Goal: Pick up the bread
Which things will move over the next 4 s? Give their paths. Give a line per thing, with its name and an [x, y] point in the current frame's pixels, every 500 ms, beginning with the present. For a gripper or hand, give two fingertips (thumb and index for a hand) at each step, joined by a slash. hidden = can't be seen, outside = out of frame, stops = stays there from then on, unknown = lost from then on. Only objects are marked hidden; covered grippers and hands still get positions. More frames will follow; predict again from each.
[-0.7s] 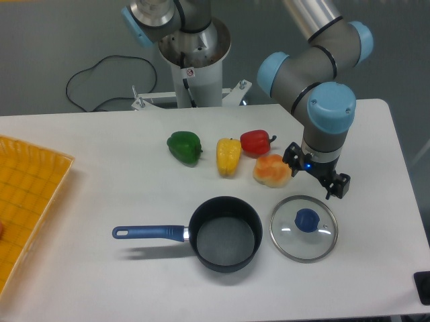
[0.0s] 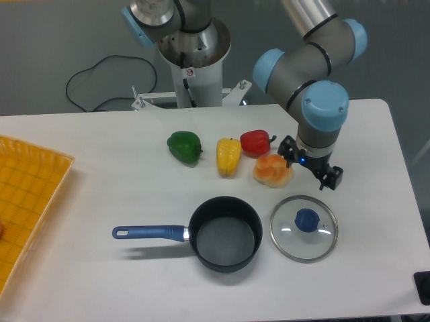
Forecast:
round golden bread roll: [272, 170] [272, 170] [272, 170] [272, 170] [273, 171] [277, 174] [282, 174] [276, 170] [272, 168]
dark saucepan with blue handle: [212, 234] [213, 231] [213, 228] [199, 213] [168, 179] [178, 183] [177, 182] stops
human hand: outside outside [165, 264]/[160, 250] [178, 265]/[183, 267] [159, 243]/[162, 244] [167, 247]/[170, 244] stops
gripper: [323, 189]/[292, 168] [315, 162]/[285, 144] [310, 165]/[280, 151] [304, 168]/[279, 156] [300, 172]/[279, 162] [290, 170]/[288, 169] [298, 166]/[298, 166] [285, 163]/[285, 163] [289, 159]/[289, 159]

